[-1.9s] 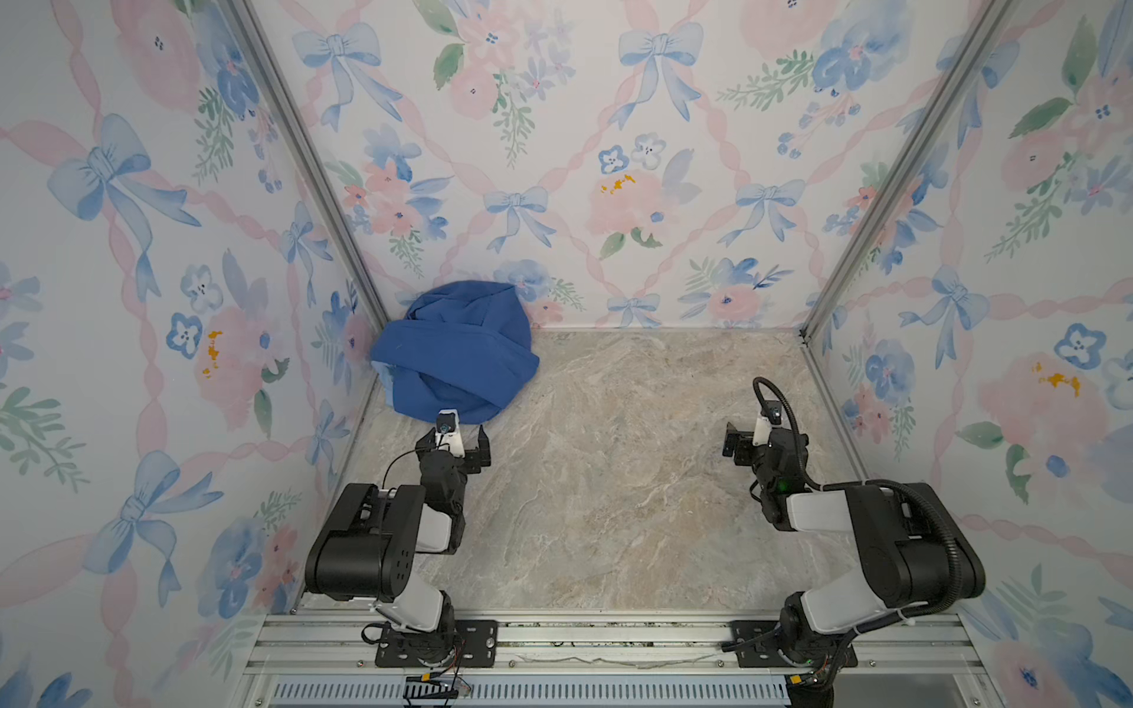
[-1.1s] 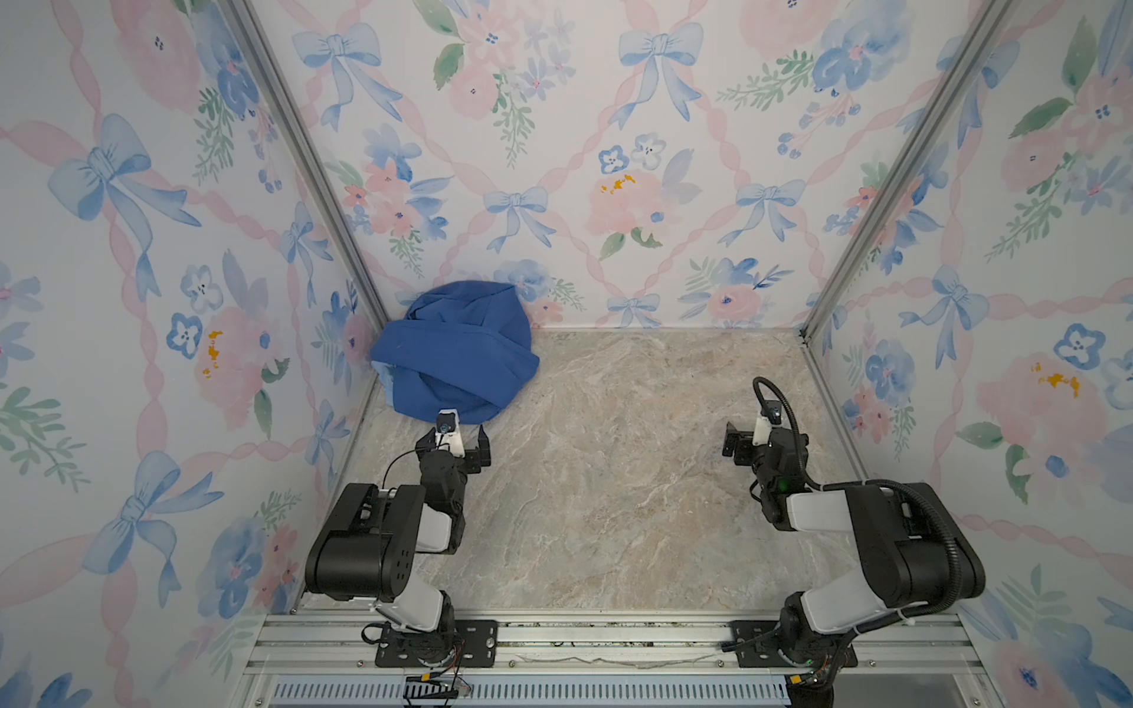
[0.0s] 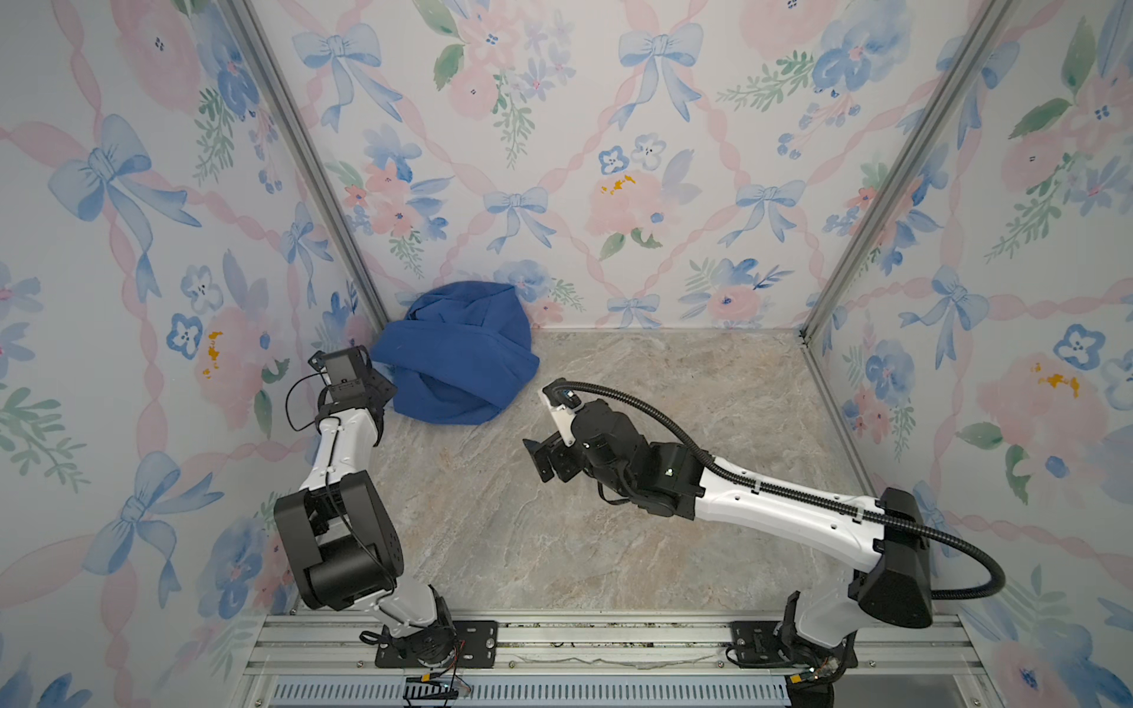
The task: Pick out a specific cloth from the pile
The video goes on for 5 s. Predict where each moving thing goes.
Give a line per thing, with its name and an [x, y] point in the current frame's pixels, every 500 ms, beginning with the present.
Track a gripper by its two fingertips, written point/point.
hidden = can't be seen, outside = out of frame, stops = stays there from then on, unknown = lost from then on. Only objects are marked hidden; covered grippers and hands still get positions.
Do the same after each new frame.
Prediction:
light blue cloth: [439, 368] [439, 368] [439, 368] [439, 368] [437, 367] [429, 366] [427, 367] [480, 385] [566, 412] [651, 439] [645, 447]
robot's left gripper: [367, 396]/[379, 385] [380, 403]/[387, 394] [382, 403]/[390, 393] [385, 402]/[392, 393] [390, 385]/[391, 383] [381, 309]/[382, 308] [405, 321]/[406, 320] [377, 179]/[379, 177] [606, 100]/[608, 100] [687, 317]/[689, 317] [532, 364]/[575, 374]
robot's right gripper: [525, 441]/[568, 410] [485, 495]/[523, 458] [484, 502]/[521, 464] [487, 502]/[523, 464] [493, 503]/[530, 467] [495, 502]/[534, 466] [513, 503]/[553, 469] [521, 500]/[562, 467] [592, 464]/[638, 447] [765, 466]/[816, 472] [725, 460]/[778, 463]

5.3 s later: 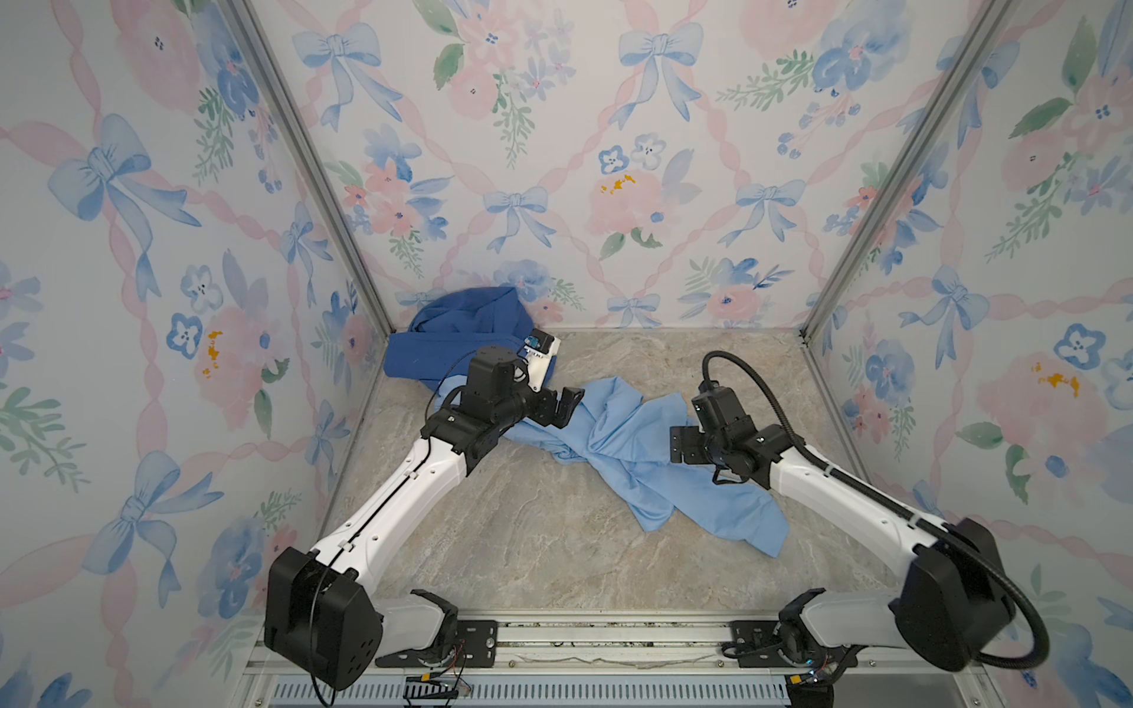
light blue cloth: [641, 451] [639, 453] [638, 455] [673, 403] [713, 348] [701, 309] [652, 258] [692, 309] [731, 360] [726, 428] [697, 483]
dark blue cloth: [469, 347] [470, 348] [471, 349] [478, 350] [489, 350] [499, 349] [500, 350] [504, 359] [508, 368] stops
robot's left gripper: [541, 372]/[581, 392] [529, 373]/[569, 389] [517, 368]/[558, 380] [501, 365]/[541, 372] [494, 365]/[534, 369] [487, 363]/[526, 365] [479, 358]/[519, 361] [478, 359]/[517, 361] [477, 359]/[517, 360] [481, 359]/[519, 360] [511, 366]/[545, 372]
robot's right gripper: [672, 441]/[716, 440] [646, 445]/[685, 443] [651, 436]/[652, 436] [700, 307]/[702, 307] [829, 253]/[832, 253] [817, 171]/[818, 172] [679, 79]/[680, 79] [1110, 31]/[1111, 32] [838, 174]/[839, 175] [807, 350]/[808, 350] [729, 402]/[730, 402]

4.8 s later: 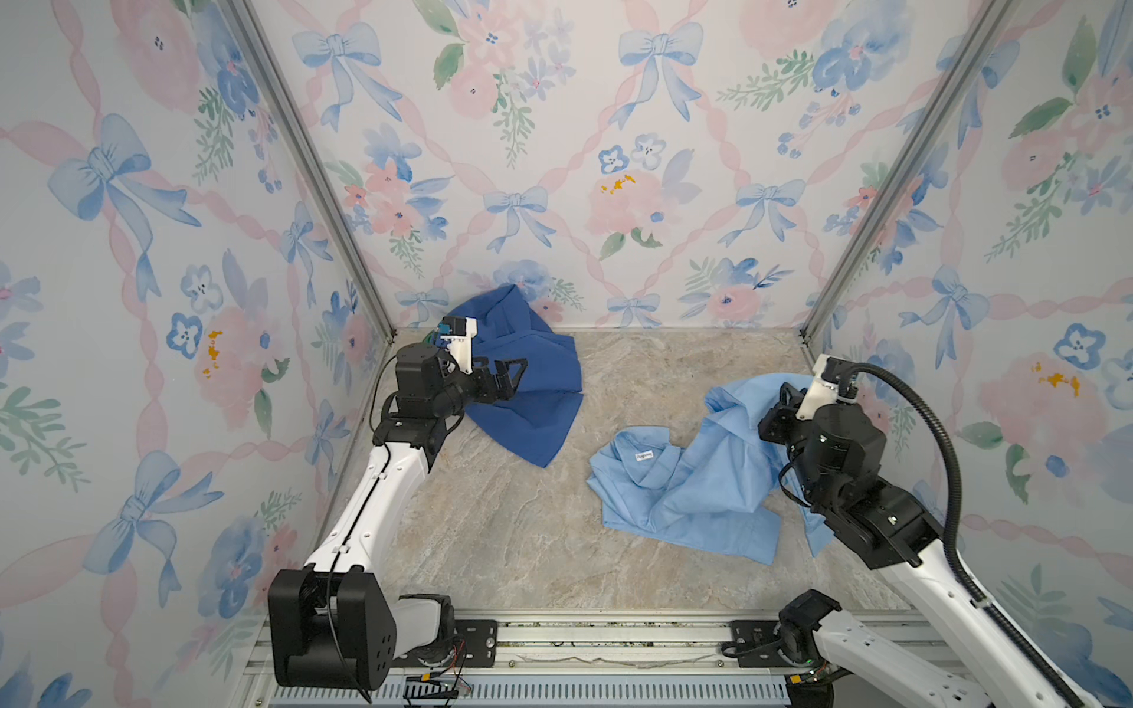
light blue cloth: [705, 476] [687, 494] [683, 494] [694, 494] [701, 499] [664, 493] [647, 496] [660, 489] [662, 501] [673, 504] [676, 504]
robot's left gripper: [490, 361]/[526, 363] [512, 367]/[546, 373] [519, 397]/[558, 405] [502, 444]/[542, 450] [492, 435]/[535, 442] [487, 416]/[532, 422] [489, 416]/[533, 422] [508, 418]/[549, 427] [558, 405]/[592, 417] [550, 415]/[587, 431] [545, 409]/[582, 427]
robot's right gripper: [782, 386]/[783, 386] [677, 448]/[678, 448] [641, 470]/[687, 462] [616, 492]/[651, 463] [608, 502]/[627, 487] [605, 475]/[606, 475] [619, 508]/[619, 508] [636, 483]/[636, 482] [646, 513]/[647, 512] [698, 483]/[699, 483] [683, 469]/[710, 466]

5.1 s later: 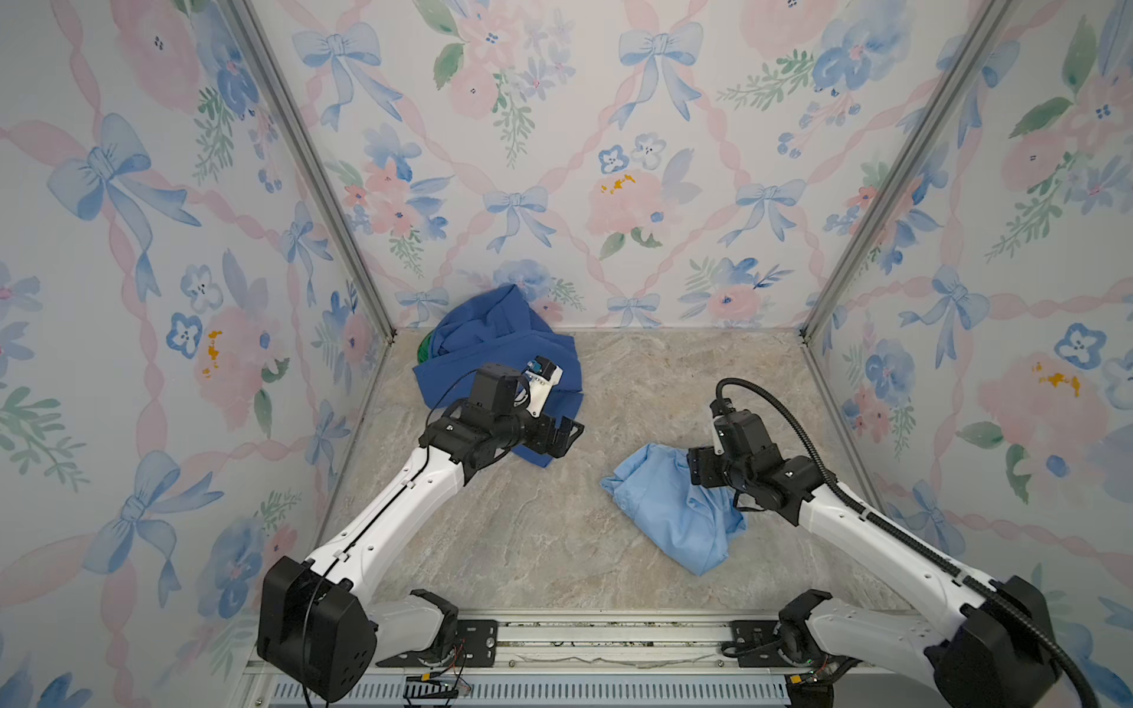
light blue cloth: [676, 504] [676, 505] [676, 493] [699, 438] [733, 383] [737, 384] [747, 385] [756, 388] [759, 393] [747, 391] [736, 395]
robot's left gripper: [544, 411]/[582, 429] [528, 417]/[566, 434] [524, 415]/[562, 433] [525, 409]/[563, 427] [524, 410]/[562, 427] [522, 409]/[561, 422] [511, 397]/[552, 409] [431, 426]/[481, 419] [413, 427]/[463, 412] stops
robot's right gripper: [687, 459]/[723, 454] [655, 505]/[693, 479] [643, 502]/[666, 492] [695, 429]/[698, 429] [738, 365]/[742, 365] [719, 374]/[747, 374] [731, 343]/[773, 345] [736, 373]/[782, 375] [736, 323]/[775, 329] [740, 333]/[741, 333] [746, 325]/[752, 325]

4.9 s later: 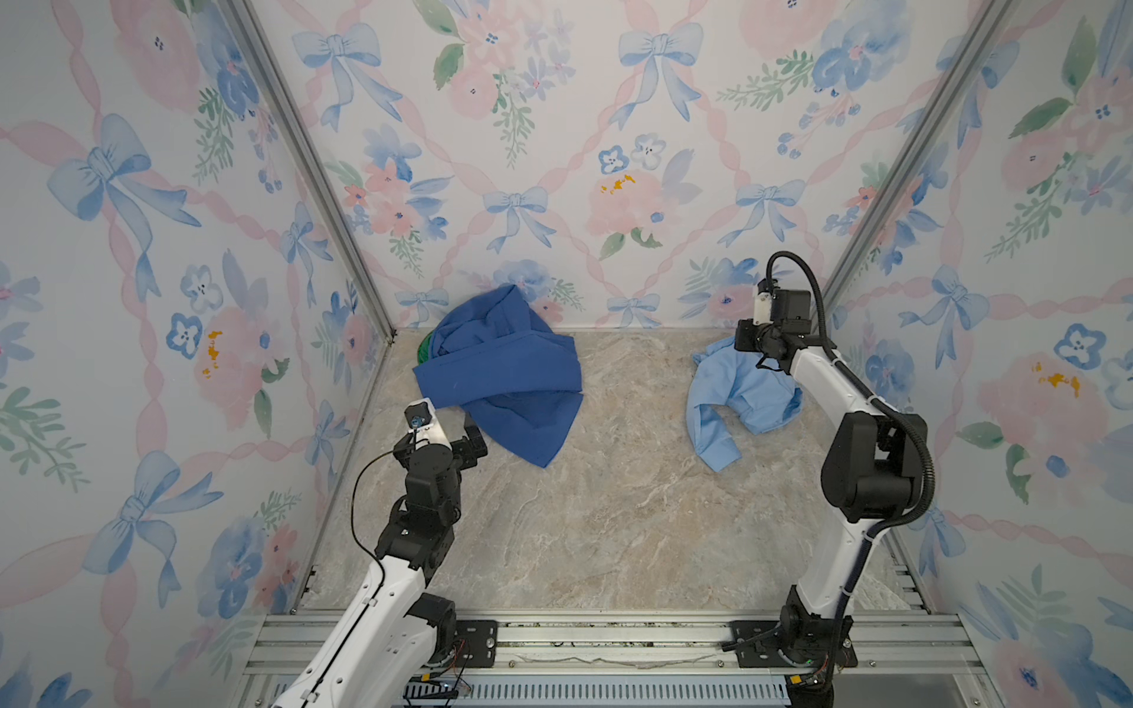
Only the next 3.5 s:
robot's left gripper: [418, 427]/[468, 414] [422, 426]/[472, 414] [423, 426]/[473, 415] [424, 430]/[474, 419] [396, 463]/[442, 441] [413, 446]/[459, 434] [425, 435]/[470, 428] unknown
robot's right gripper: [742, 329]/[744, 330] [683, 402]/[716, 399] [672, 446]/[702, 449] [686, 401]/[723, 404] [713, 404]/[755, 405] [748, 474]/[793, 482] [732, 453]/[775, 454] unknown

